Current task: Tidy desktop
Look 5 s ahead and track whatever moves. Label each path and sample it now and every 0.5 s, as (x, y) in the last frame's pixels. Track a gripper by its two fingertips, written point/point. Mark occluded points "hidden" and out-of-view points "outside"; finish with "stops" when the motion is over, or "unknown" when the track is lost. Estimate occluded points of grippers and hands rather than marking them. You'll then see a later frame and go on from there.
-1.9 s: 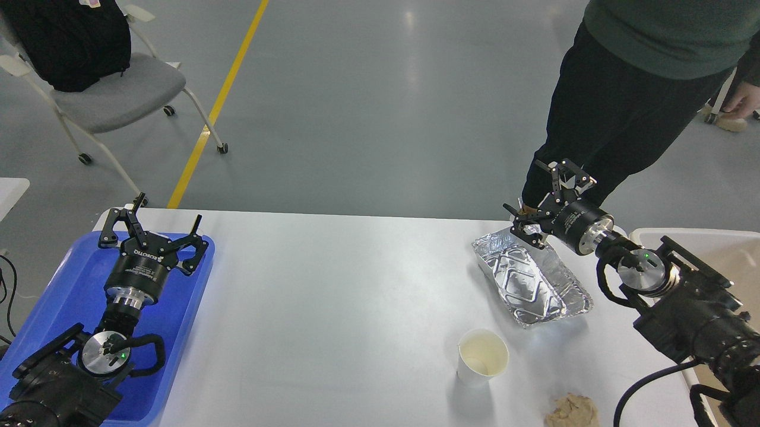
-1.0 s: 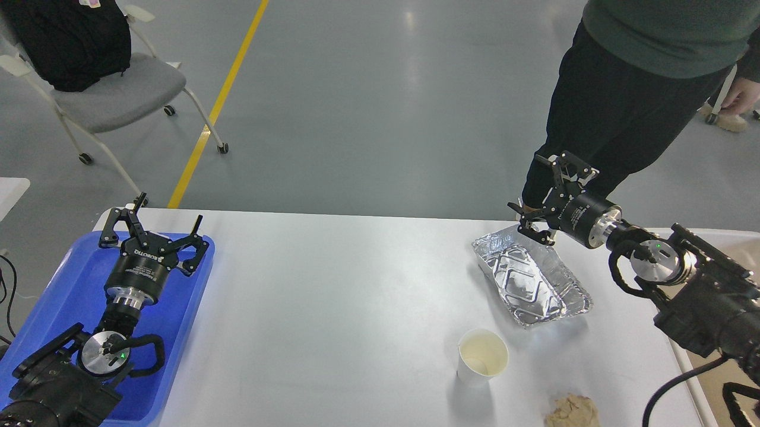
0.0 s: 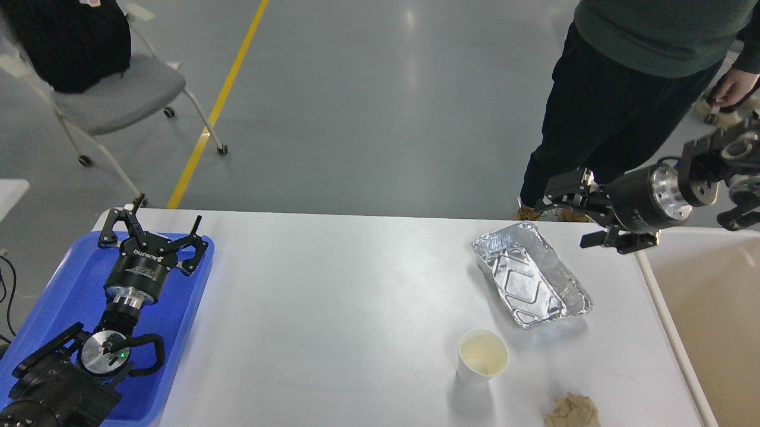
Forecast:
robot's right gripper: (536, 195)/(573, 229) (568, 216)/(625, 233) (543, 208)/(609, 208) (525, 210)/(592, 202) (502, 246)/(566, 240) (450, 299)/(504, 292) (443, 327)/(492, 322) (470, 331)/(517, 325) (481, 343)/(528, 337) (494, 349)/(497, 348) (495, 343)/(495, 343)

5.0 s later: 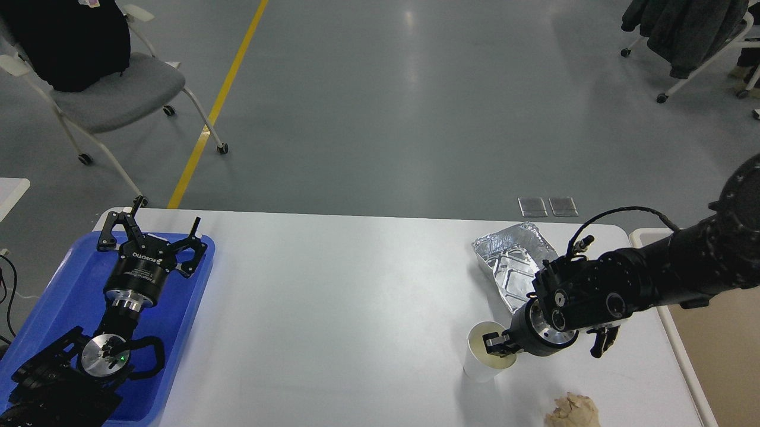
white paper cup: (489, 351) (500, 317) (550, 249) (618, 153) (696, 89) (742, 93) hidden hidden hidden hidden hidden
robot's right gripper: (495, 343)/(495, 343) (503, 322)/(503, 322) (545, 242)/(545, 242) (624, 157)/(624, 157) (719, 64)/(719, 64) outside outside outside outside outside outside

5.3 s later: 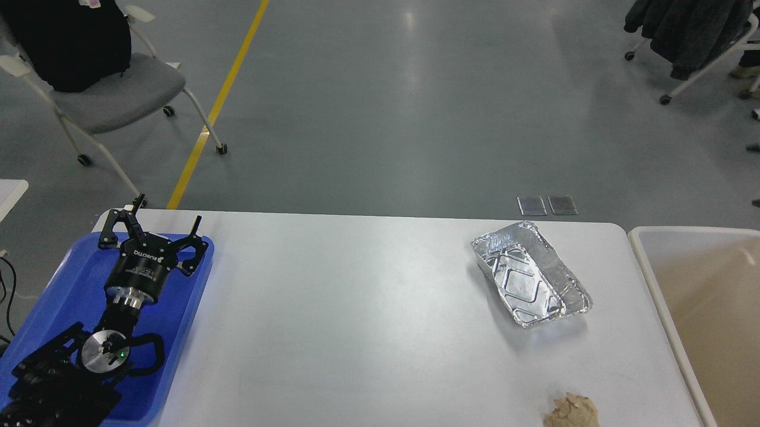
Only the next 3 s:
robot's right gripper: outside (628, 75)/(656, 119) (497, 111)/(546, 133) (423, 202)/(479, 204) (461, 249)/(517, 250) (487, 256)/(545, 257) (502, 255)/(561, 251)

